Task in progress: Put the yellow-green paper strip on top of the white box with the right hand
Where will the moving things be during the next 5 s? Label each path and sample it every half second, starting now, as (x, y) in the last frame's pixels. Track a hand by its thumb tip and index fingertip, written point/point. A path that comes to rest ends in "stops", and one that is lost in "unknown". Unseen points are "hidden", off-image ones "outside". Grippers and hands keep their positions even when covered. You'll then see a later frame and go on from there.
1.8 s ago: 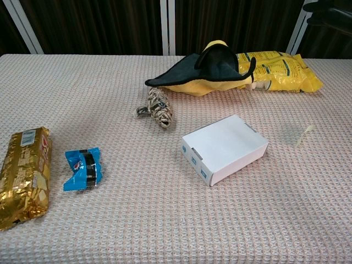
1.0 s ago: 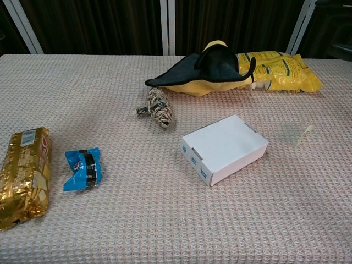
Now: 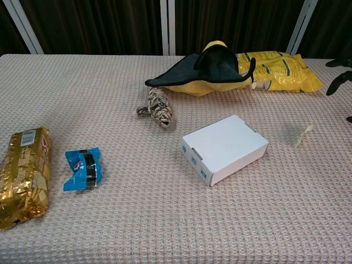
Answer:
yellow-green paper strip: (305, 135) (305, 135) (305, 135) (304, 135) (305, 133) (294, 120) (265, 130) (249, 137) (244, 140) (242, 141) (240, 142)
right robot hand: (348, 119)/(328, 94) (326, 130)/(312, 111) (310, 137)/(300, 125) (305, 137)/(300, 132) (304, 134)/(303, 131) (291, 120)/(289, 118) (262, 131)/(260, 128) (246, 138)/(243, 135) (241, 140)/(238, 137) (241, 142)/(235, 139) (239, 140)/(216, 125)

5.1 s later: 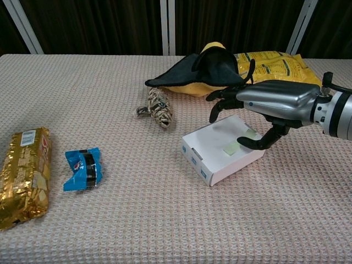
right robot hand: (239, 140)/(212, 121) (244, 117)/(216, 94) (266, 113)/(233, 111) (280, 112)/(245, 124) (283, 118)/(251, 131) (282, 122)/(252, 135) (283, 117)/(253, 131) (283, 119)/(253, 132) (279, 119)/(250, 133) (282, 115)/(252, 129) (284, 118)/(254, 131)

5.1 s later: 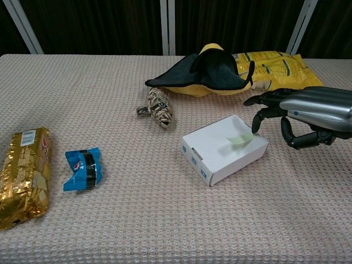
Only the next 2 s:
right robot hand: (284, 119)/(254, 132) (285, 124)/(255, 137) (279, 125)/(250, 139) stops

